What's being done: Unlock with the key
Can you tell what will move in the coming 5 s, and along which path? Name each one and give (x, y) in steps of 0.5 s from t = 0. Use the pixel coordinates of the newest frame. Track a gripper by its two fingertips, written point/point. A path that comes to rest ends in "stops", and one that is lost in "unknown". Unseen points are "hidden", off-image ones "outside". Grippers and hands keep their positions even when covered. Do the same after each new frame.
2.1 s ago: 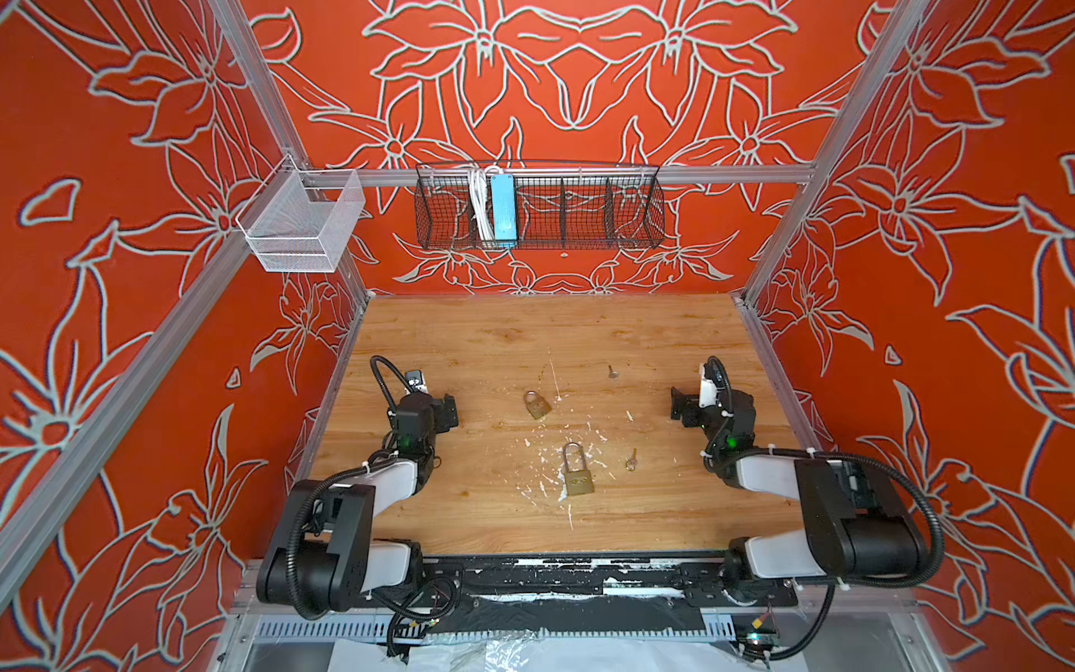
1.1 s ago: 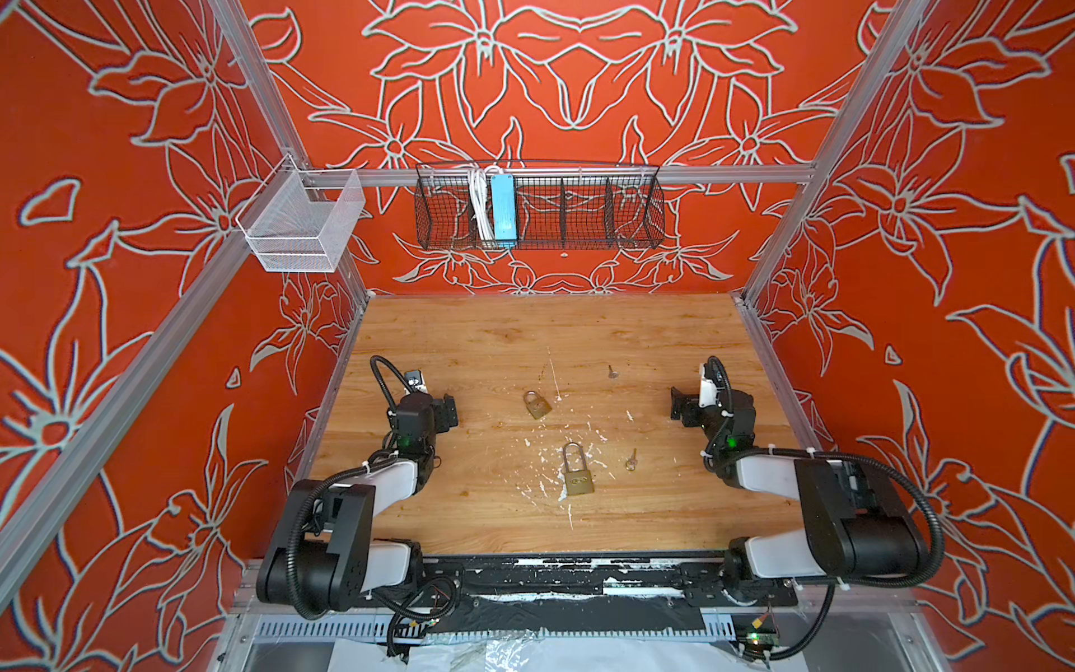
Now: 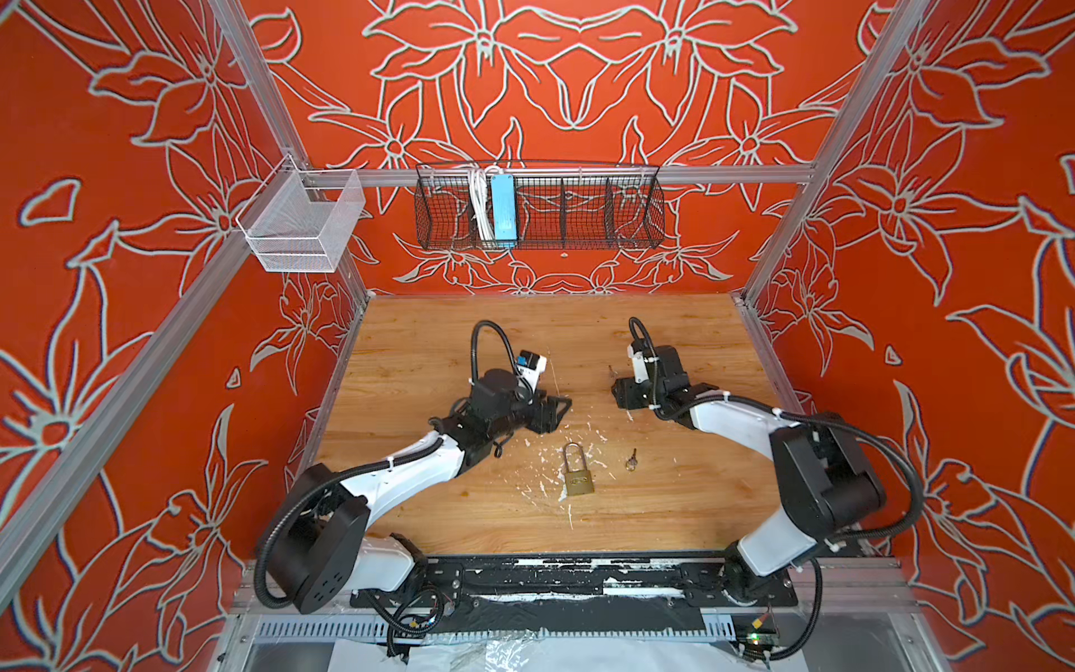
small metal key: (611, 371) hidden hidden hidden hidden hidden hidden hidden hidden (574, 388) (556, 396)
robot's left gripper: (546, 392)/(570, 401) (567, 416)/(587, 432) (561, 413)/(583, 431) (557, 408)/(580, 427) (557, 409)/(580, 428) (557, 410)/(580, 429) (556, 410)/(580, 430) (551, 407)/(576, 425) (551, 407)/(573, 425) (555, 418)/(568, 434) (550, 413)/(563, 428)
robot's right gripper: (614, 388)/(638, 385) (604, 380)/(625, 377) (602, 375)/(624, 374) (604, 370)/(625, 372) (602, 370)/(616, 371) (606, 373)/(612, 373) (607, 374)/(610, 374) (608, 376)/(609, 376) (610, 383)/(611, 383) (585, 384)/(586, 384) (559, 394)/(560, 394)

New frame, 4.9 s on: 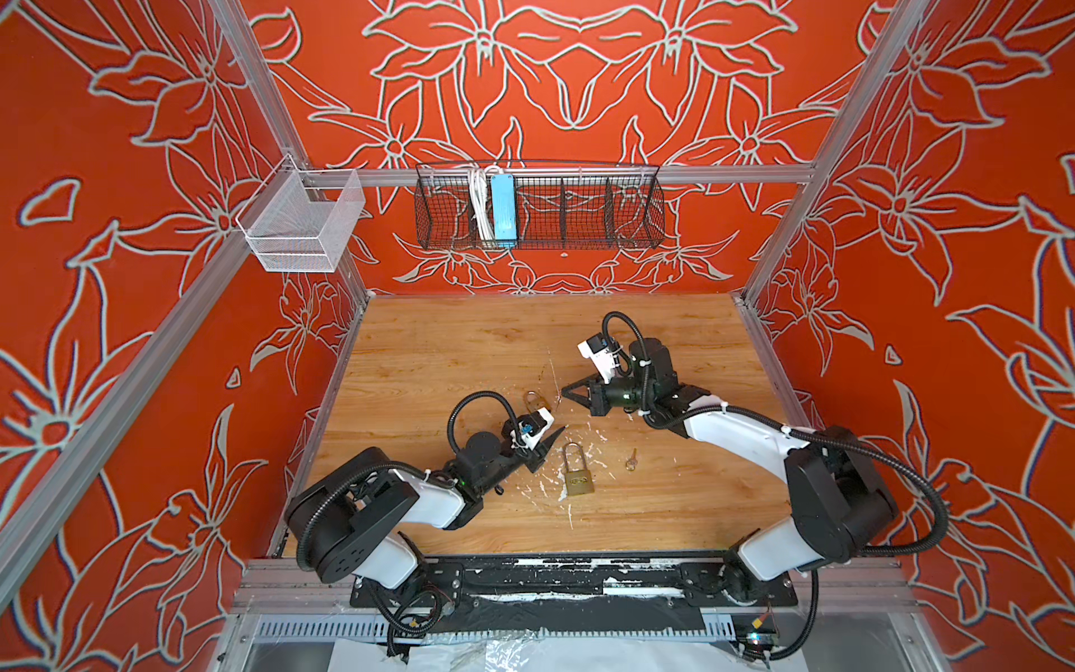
small metal key: (558, 395) (549, 403) (546, 407) (546, 405) hidden hidden hidden hidden hidden (571, 439) (571, 439)
robot's left gripper: (551, 413)/(564, 429) (542, 403)/(557, 418) (546, 406)/(551, 411) (547, 410)/(548, 411) (548, 408)/(549, 410) (564, 438)/(564, 440) (570, 433)/(569, 433) (572, 430)/(572, 430) (576, 425)/(575, 426) stops
robot's right gripper: (562, 392)/(563, 392) (553, 401)/(553, 400) (550, 406)/(550, 405) (550, 405)/(551, 404) (561, 404)/(565, 398) (622, 401)/(649, 388) (597, 418)/(614, 399) (581, 438)/(585, 417) (576, 445)/(578, 427) (572, 449)/(572, 437) (574, 446)/(574, 441)

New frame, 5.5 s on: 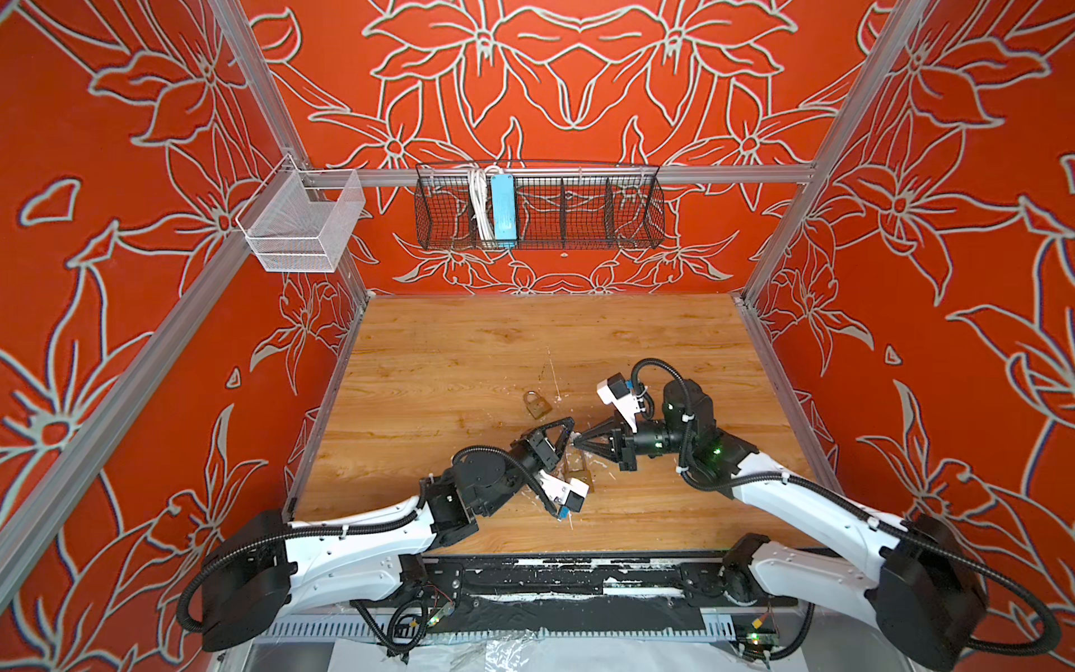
small metal key: (571, 440) (605, 400) (643, 390) stops
robot's left gripper: (573, 420)/(570, 422) (565, 429)/(550, 444) (509, 352)/(553, 368) (522, 392)/(560, 374) (528, 413)/(556, 392) (524, 415)/(549, 396) (523, 418)/(546, 401) (524, 417)/(546, 401) (525, 417)/(545, 402) (530, 415)/(544, 404) (523, 408)/(537, 399)
robot's right gripper: (575, 443)/(575, 442) (608, 410)/(609, 409) (643, 399)/(644, 399) stops

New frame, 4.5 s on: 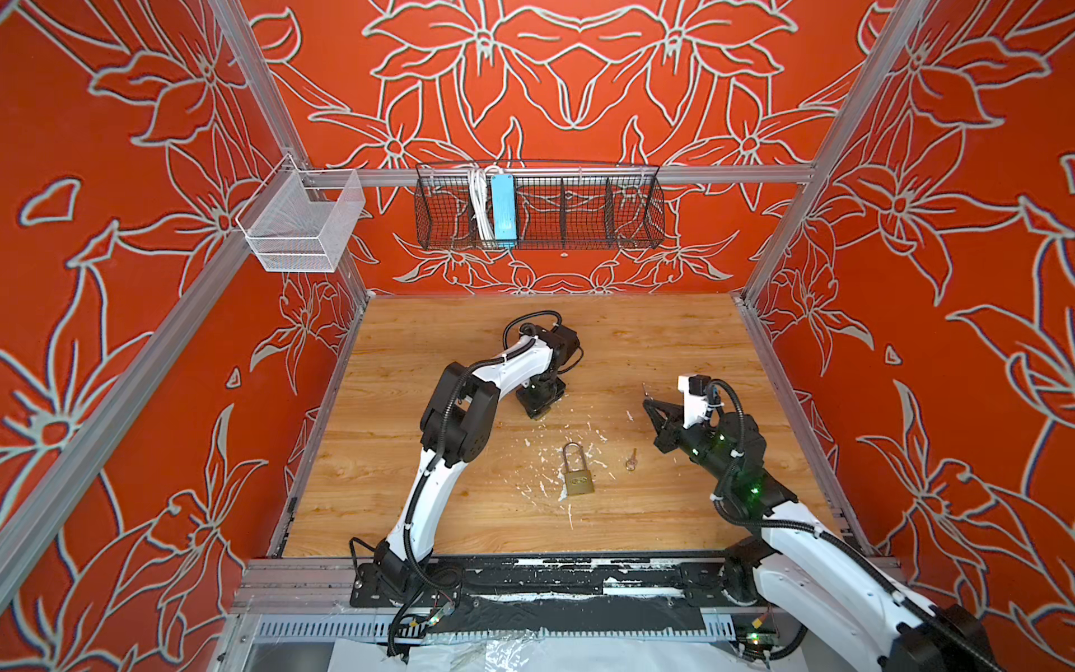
small brass padlock: (537, 405) hidden hidden (514, 383) (513, 382) (519, 386) (531, 391) stops
small metal key: (645, 391) (645, 391) (605, 398) (587, 396) (572, 400) (557, 409) (549, 412) (551, 410) (553, 410) (558, 408) (562, 404)
robot's left gripper: (530, 415)/(544, 404) (523, 408)/(537, 399) (512, 402)/(527, 393) (512, 399)/(524, 390) (516, 394)/(528, 386) (519, 391)/(529, 382) (534, 398)/(542, 389) stops
robot's right gripper: (645, 402)/(646, 402) (644, 402)/(646, 402) (607, 406)/(608, 405) (585, 403)/(586, 402) (579, 406)/(580, 405) (555, 423)/(556, 421) (554, 422)/(555, 420) (555, 419)/(556, 418) (557, 419)/(558, 418) (561, 417)/(562, 416) (565, 414)/(567, 413)

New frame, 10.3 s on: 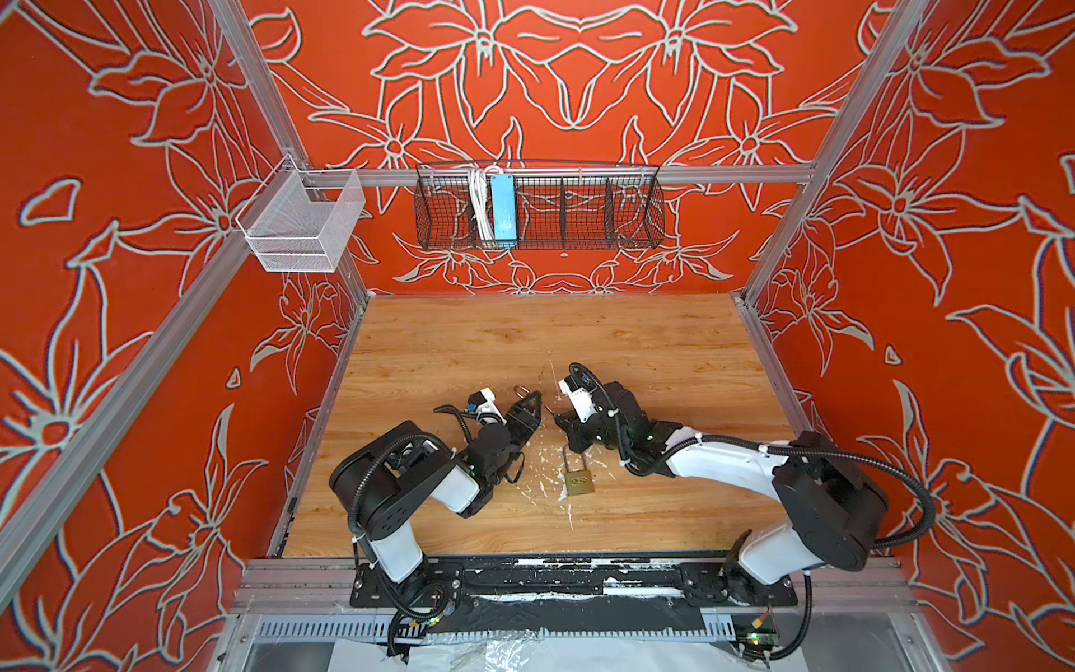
small brass padlock: (527, 398) (530, 400) (533, 399) (537, 398) (544, 398) (544, 398) (553, 397) (559, 396) (561, 397) (569, 396) (582, 391)
small metal key: (551, 412) (549, 413) (551, 413) (556, 413) (563, 412) (563, 412) (570, 410) (576, 410) (578, 411) (586, 411) (599, 409)
robot's left gripper: (532, 404)/(539, 395) (535, 405)/(541, 396) (538, 405)/(544, 397) (544, 405)/(550, 396) (551, 405)/(557, 397) (551, 405)/(557, 396) (558, 405)/(565, 397) (561, 405)/(568, 397) (568, 403)/(575, 395) (579, 400)/(587, 394) (591, 400)/(600, 397)
robot's right gripper: (555, 421)/(556, 420) (554, 423)/(555, 422) (556, 422)/(557, 421) (560, 420)/(561, 420) (567, 420)/(569, 419) (567, 419)/(568, 418) (573, 420)/(575, 419) (575, 420)/(577, 419) (582, 419)/(583, 418) (592, 417)/(593, 416) (604, 417)/(606, 417)

